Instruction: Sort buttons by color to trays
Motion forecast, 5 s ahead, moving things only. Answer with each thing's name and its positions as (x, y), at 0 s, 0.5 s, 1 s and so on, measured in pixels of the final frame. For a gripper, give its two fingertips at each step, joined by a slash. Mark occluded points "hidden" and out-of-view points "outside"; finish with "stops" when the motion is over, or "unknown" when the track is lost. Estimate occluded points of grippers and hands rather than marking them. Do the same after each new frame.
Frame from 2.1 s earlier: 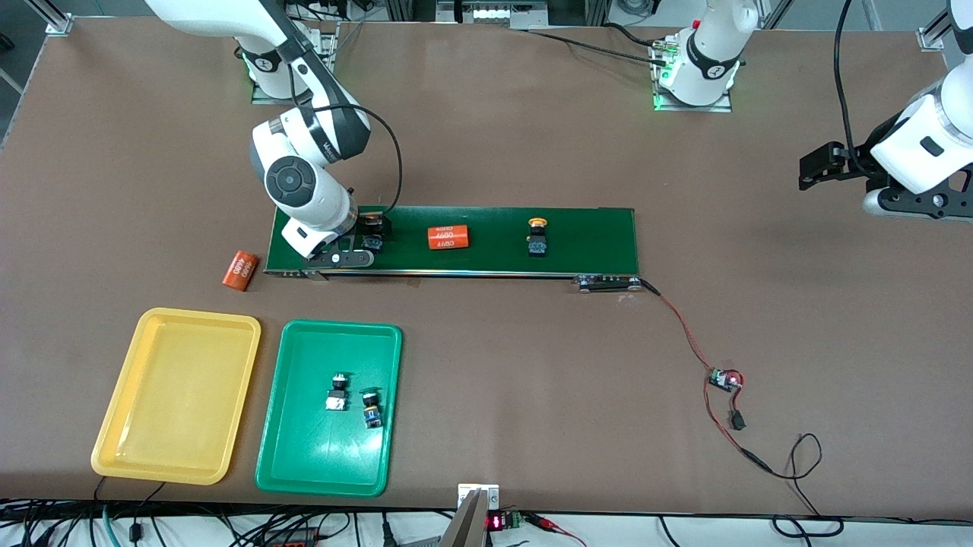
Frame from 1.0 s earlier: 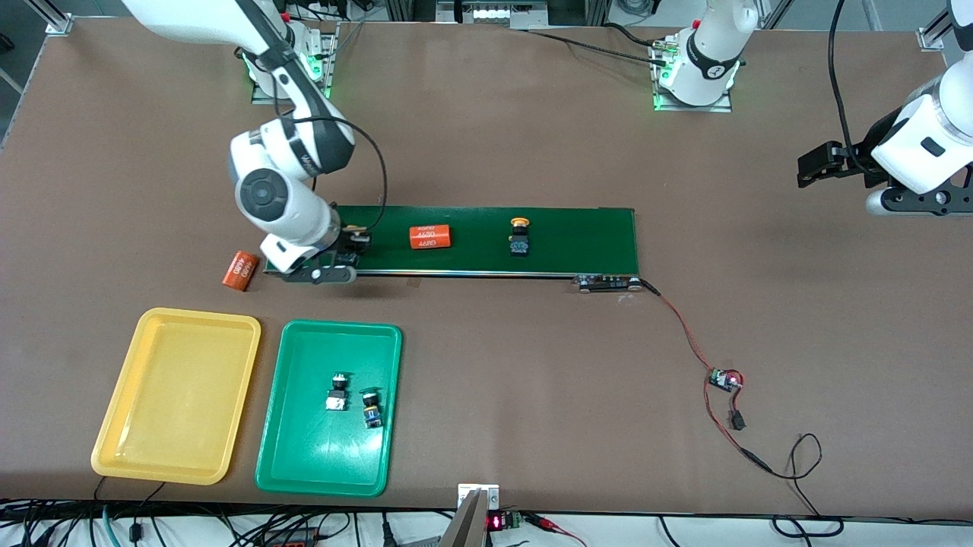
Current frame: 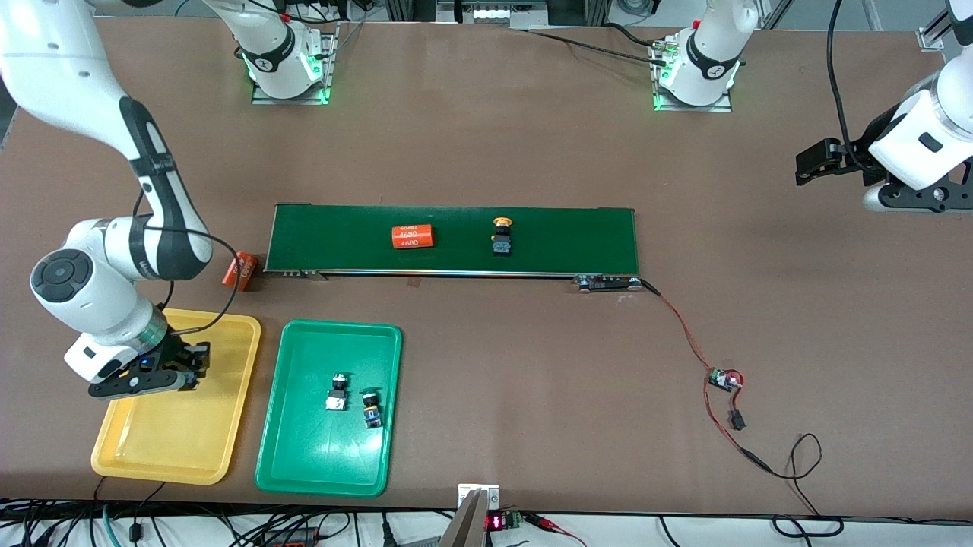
yellow-capped push button: (193, 363) (194, 379) stops
yellow-capped push button: (502, 236) (493, 236) (485, 236) (476, 236) (467, 236) (458, 236) (449, 236) (441, 236) (433, 236) (424, 235) (415, 234)
orange cylinder: (412, 237) (403, 236) (395, 236) (386, 236) (378, 236) (371, 236) hidden hidden (341, 236) (333, 236) (324, 236)
robot's right gripper: (179, 377)/(201, 374) (172, 387)/(194, 384) (158, 387)/(204, 380) (212, 314)/(256, 314) (287, 246)/(333, 249) (337, 229)/(381, 233) (366, 225)/(408, 229) (370, 233)/(412, 238) stops

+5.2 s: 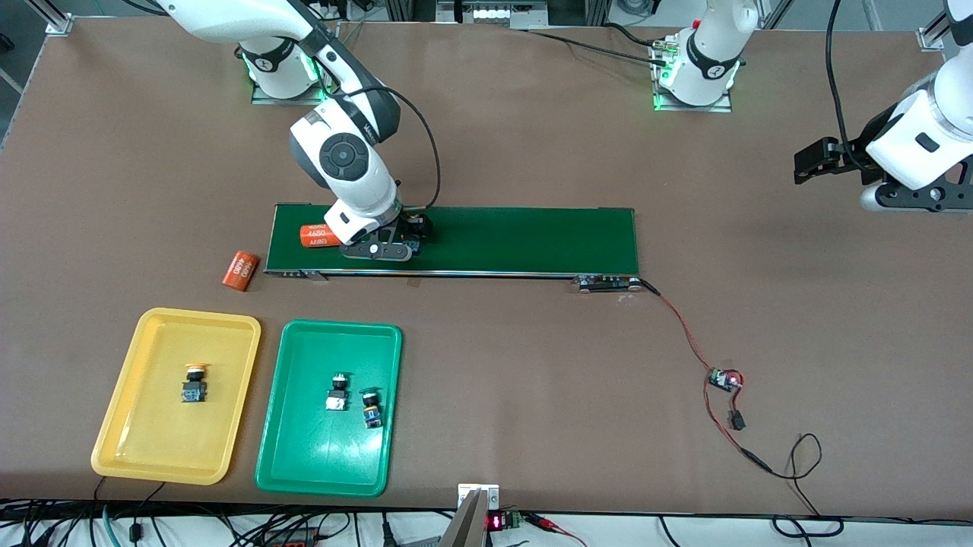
yellow-capped push button: (412, 234) (404, 235) (362, 266) (294, 315) (227, 367) (220, 383) stops
orange cylinder: (321, 236) (313, 236) (306, 235) (296, 234) (285, 234) (276, 234) (259, 239) (233, 239) (225, 239) stops
robot's right gripper: (379, 235)/(420, 238) (384, 237)/(417, 238) (375, 256)/(393, 256) (277, 327)/(298, 326) (211, 384)/(232, 380) (215, 391)/(235, 388) (194, 394)/(234, 387) (166, 364)/(217, 360) (103, 257)/(165, 257) (82, 169)/(150, 172) (99, 179)/(163, 181)

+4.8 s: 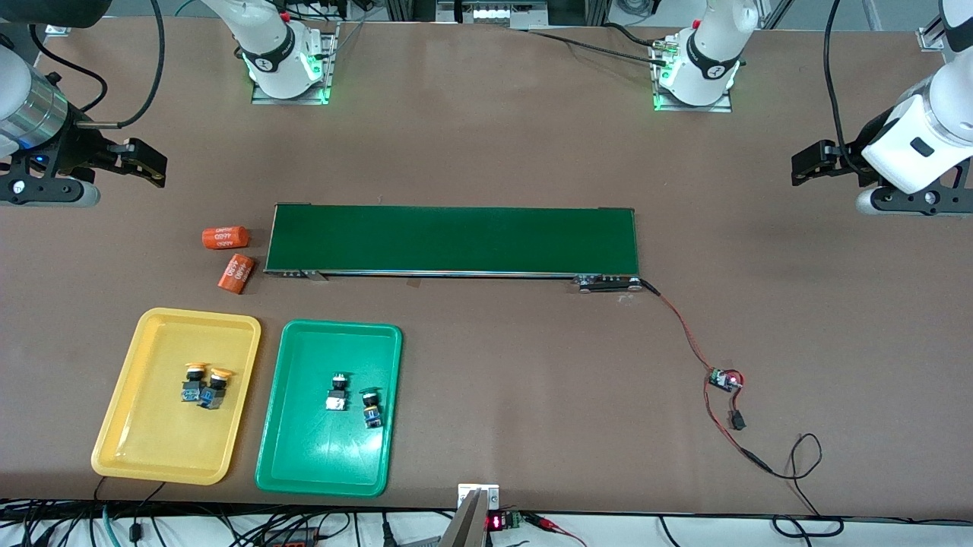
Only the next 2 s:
robot's right gripper: (95, 180)/(160, 182) (106, 176)/(167, 179) (133, 191)/(190, 191) (135, 193)/(192, 192) (142, 194)/(199, 193)

